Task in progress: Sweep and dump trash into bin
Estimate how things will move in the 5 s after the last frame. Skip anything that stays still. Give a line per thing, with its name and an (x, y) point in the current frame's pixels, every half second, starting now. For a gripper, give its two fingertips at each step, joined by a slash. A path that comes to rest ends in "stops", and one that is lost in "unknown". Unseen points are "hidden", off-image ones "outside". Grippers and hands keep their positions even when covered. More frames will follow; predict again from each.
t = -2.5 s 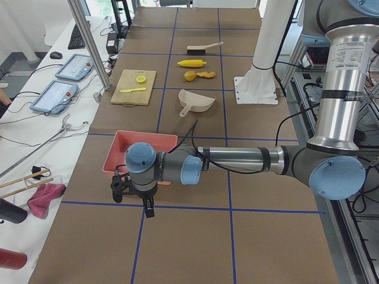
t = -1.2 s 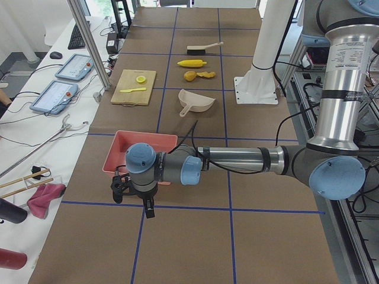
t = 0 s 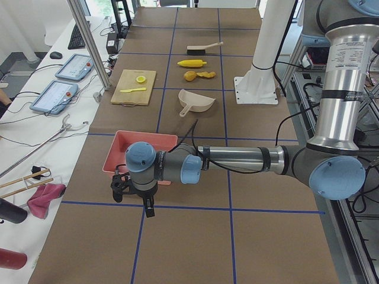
robot's left gripper: (151, 212)/(148, 190) (152, 202)/(150, 181) (155, 181)/(156, 161) (154, 151)/(158, 133) (157, 127)/(165, 112) (163, 104)/(177, 95) (176, 97)/(193, 94) (184, 99)/(199, 99) (184, 104)/(198, 106) (180, 106)/(194, 109) (179, 110)/(193, 113)
robot's right gripper: (196, 9)/(195, 5) (199, 18)/(200, 14) (208, 31)/(209, 26) (218, 43)/(217, 36) (218, 48)/(217, 41) (217, 49)/(216, 43) (217, 49)/(217, 44) (217, 49)/(217, 44) (216, 51)/(216, 46) (216, 50)/(216, 47) (215, 48)/(215, 46)

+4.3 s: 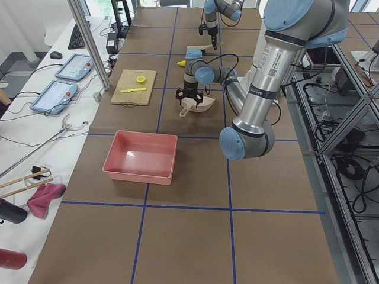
beige dustpan: (196, 102) (196, 102) (196, 102) (194, 101) (191, 100) (189, 97) (188, 94) (187, 92) (188, 91) (192, 89) (193, 90)
hand brush with black bristles: (202, 49) (200, 46) (199, 43) (198, 40) (197, 39) (199, 46) (200, 51) (200, 54) (197, 51) (200, 50) (200, 52)
robot's left gripper: (181, 105)/(196, 107) (179, 108)/(193, 111) (179, 111)/(193, 114) (185, 114)/(190, 115) (184, 109)/(189, 110) (182, 106)/(187, 106) (181, 103)/(186, 103) (180, 100)/(185, 101) (181, 100)/(186, 100) (186, 101)/(191, 101) (186, 101)/(191, 102)
robot's right gripper: (216, 51)/(216, 47) (215, 49)/(216, 47) (213, 45)/(213, 44) (211, 40)/(211, 39) (211, 40)/(211, 39) (213, 48)/(213, 47) (214, 54)/(214, 52) (212, 56)/(212, 54) (211, 51)/(211, 50) (213, 50)/(213, 49) (214, 52)/(214, 52)

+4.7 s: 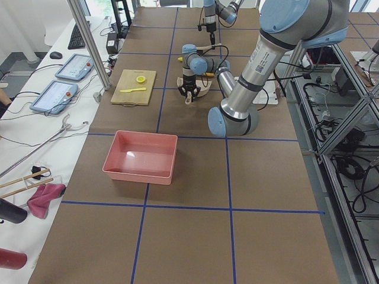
hand brush with black bristles: (201, 50) (200, 54) (198, 58) (197, 62) (197, 65) (198, 68) (199, 68) (200, 64) (201, 60) (210, 60) (219, 59)
yellow toy corn cob: (191, 61) (192, 64) (192, 66) (191, 69) (190, 72) (188, 78) (187, 81) stops
round yellow-orange toy potato: hidden hidden (190, 76) (190, 76) (190, 79) (188, 84) (188, 88) stops
robot's right gripper: (214, 51)/(213, 50) (214, 53)/(213, 53) (211, 56)/(211, 56) (210, 60)/(210, 59) (211, 65)/(211, 64) (212, 69)/(212, 69) (213, 74)/(214, 73) (214, 75)/(214, 74) (215, 63)/(215, 62) (224, 58)/(225, 57) (235, 62)/(236, 60)

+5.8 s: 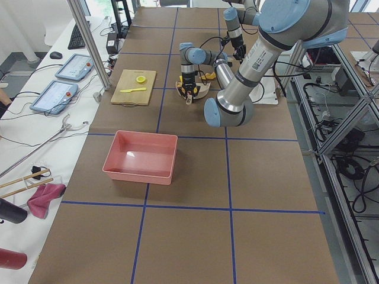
hand brush with black bristles: (226, 63) (225, 65) (223, 67) (221, 68) (219, 70) (217, 72) (213, 74) (211, 77) (210, 79) (209, 82) (209, 84)
knobbly yellow toy ginger: (208, 76) (208, 76) (208, 76) (208, 77) (208, 77) (206, 78) (205, 80) (204, 81) (203, 83) (202, 85) (201, 87)
robot's right gripper: (242, 65)/(244, 63) (243, 69)/(245, 67) (241, 73)/(243, 71) (238, 75)/(240, 74) (236, 76)/(238, 75) (234, 78)/(235, 76) (230, 79)/(232, 77) (227, 82)/(229, 81) (226, 85)/(227, 83) (226, 87)/(227, 86) (226, 90)/(227, 88)

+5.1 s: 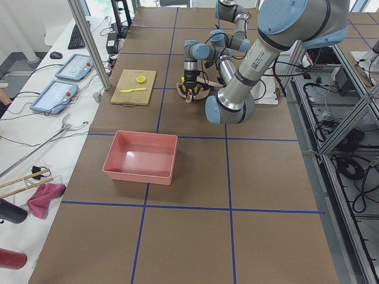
beige dustpan: (194, 91) (194, 90) (194, 89) (192, 87) (190, 85) (187, 81) (178, 78) (164, 76) (149, 77) (138, 86) (134, 100)
hand brush with black bristles: (208, 85) (209, 78) (206, 70) (196, 58) (187, 46) (186, 38) (186, 35) (184, 39) (183, 41) (184, 44) (186, 46)
yellow toy corn cob: (190, 82) (189, 81) (188, 80) (186, 77) (184, 75) (181, 70) (172, 67) (159, 65) (144, 66) (133, 74) (127, 88)
round yellow-orange toy potato: (192, 90) (191, 89) (188, 88) (185, 84) (182, 80) (178, 76) (169, 73) (156, 73) (143, 75) (134, 83) (129, 98)
knobbly yellow toy ginger: (201, 88) (201, 87) (200, 86) (199, 84) (197, 83) (194, 79) (185, 76) (171, 74) (155, 73) (143, 80) (139, 96)
robot's left gripper: (187, 102)/(192, 102) (187, 103)/(192, 103) (186, 103)/(191, 104) (185, 103)/(190, 103) (184, 99)/(189, 100) (183, 96)/(188, 97) (176, 93)/(181, 93) (165, 93)/(170, 93) (157, 94)/(163, 93) (148, 97)/(153, 95) (142, 106)/(148, 103)
robot's right gripper: (226, 90)/(227, 89) (226, 86)/(227, 84) (225, 76)/(226, 75) (214, 65)/(216, 63) (204, 51)/(205, 50) (201, 40)/(201, 38) (202, 36)/(202, 34) (199, 40)/(199, 38) (198, 42)/(198, 40) (198, 44)/(199, 42) (201, 47)/(201, 45)

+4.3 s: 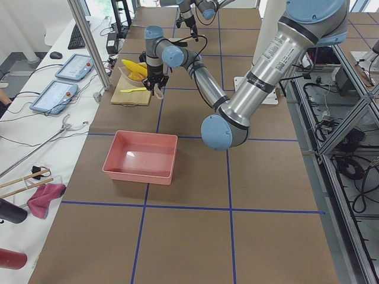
beige dustpan: (140, 79) (136, 94) (131, 108) (134, 124) (143, 142) (149, 154) (149, 156) (148, 158) (147, 160) (146, 163) (145, 166)
yellow toy corn cob: (135, 67) (130, 82) (124, 96) (125, 112) (132, 130) (138, 144) (138, 146) (139, 149) (139, 152) (139, 155) (139, 158)
round yellow-orange toy potato: (136, 76) (131, 91) (127, 106) (128, 123) (135, 142) (140, 155) (140, 155) (140, 156) (144, 154) (150, 151) (155, 149)
knobbly yellow toy ginger: (145, 73) (141, 89) (136, 105) (139, 121) (149, 137) (157, 147) (160, 145) (162, 142) (163, 151) (163, 162) (163, 173)
robot's left gripper: (153, 95)/(158, 93) (143, 100)/(149, 97) (144, 119)/(151, 116) (153, 144)/(160, 141) (163, 165)/(171, 162) (165, 181)/(173, 177) (150, 174)/(158, 171) (151, 171)/(159, 169) (150, 183)/(159, 181) (150, 185)/(159, 183) (144, 176)/(154, 174)
robot's right gripper: (198, 43)/(198, 41) (200, 45)/(200, 44) (202, 48)/(202, 46) (201, 50)/(201, 48) (200, 49)/(200, 48) (200, 49)/(200, 47) (200, 49)/(200, 47) (198, 49)/(199, 45) (193, 43)/(194, 38) (186, 31)/(187, 25) (189, 15)/(188, 9)

